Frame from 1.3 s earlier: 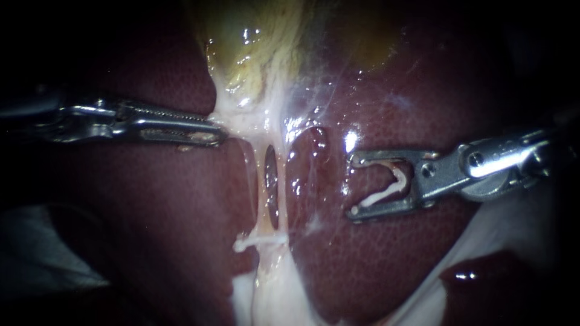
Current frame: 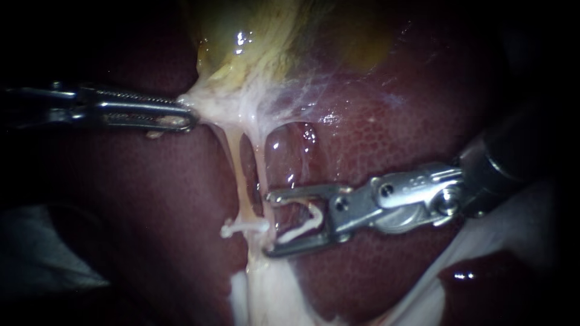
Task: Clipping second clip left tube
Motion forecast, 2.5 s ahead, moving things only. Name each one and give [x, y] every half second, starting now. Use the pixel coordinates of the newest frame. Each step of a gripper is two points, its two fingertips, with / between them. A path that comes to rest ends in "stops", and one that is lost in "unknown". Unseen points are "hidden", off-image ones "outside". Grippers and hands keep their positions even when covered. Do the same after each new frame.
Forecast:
white surgical clip: [298, 220] [280, 211] [258, 210] [245, 220] [242, 230] [237, 229]
white surgical clip: [246, 227] [246, 227] [245, 227] [243, 235] [241, 243] [240, 245]
right gripper: [270, 197]/[268, 251] [256, 190]/[250, 240] [230, 191]/[229, 239] [212, 203]/[217, 250] [208, 222]/[214, 254] [205, 232]/[207, 244]

